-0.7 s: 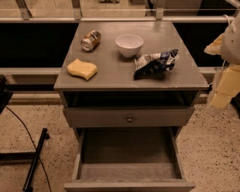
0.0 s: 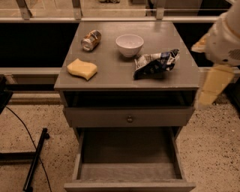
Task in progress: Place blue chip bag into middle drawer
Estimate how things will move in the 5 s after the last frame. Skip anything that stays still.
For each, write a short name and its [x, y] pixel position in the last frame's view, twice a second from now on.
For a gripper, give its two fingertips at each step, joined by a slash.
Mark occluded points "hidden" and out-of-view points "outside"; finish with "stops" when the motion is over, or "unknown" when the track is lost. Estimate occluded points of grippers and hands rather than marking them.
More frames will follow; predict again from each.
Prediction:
blue chip bag: [156, 64] [156, 64] [156, 64] [156, 64] [155, 65] [155, 69] [158, 76] [165, 88] [169, 98] [166, 106] [156, 123]
robot gripper with yellow fingers: [192, 49]/[200, 107] [171, 49]/[181, 101] [161, 46]/[170, 94] [159, 42]/[165, 86] [160, 47]/[163, 78] [161, 55]/[162, 72] [165, 60]/[166, 70] [173, 70]/[173, 75] [178, 79]/[178, 84] [175, 88]/[175, 93] [164, 110]/[166, 114]

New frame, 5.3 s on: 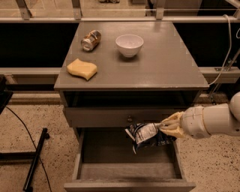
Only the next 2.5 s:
blue chip bag: [150, 136] [148, 136] [145, 140] [140, 145] [139, 150] [141, 152]
robot gripper with yellow fingers: [158, 125]/[159, 128] [155, 126]/[157, 130] [152, 131]/[153, 135] [147, 138]/[149, 142] [146, 143]/[147, 147] [147, 146]/[148, 150]

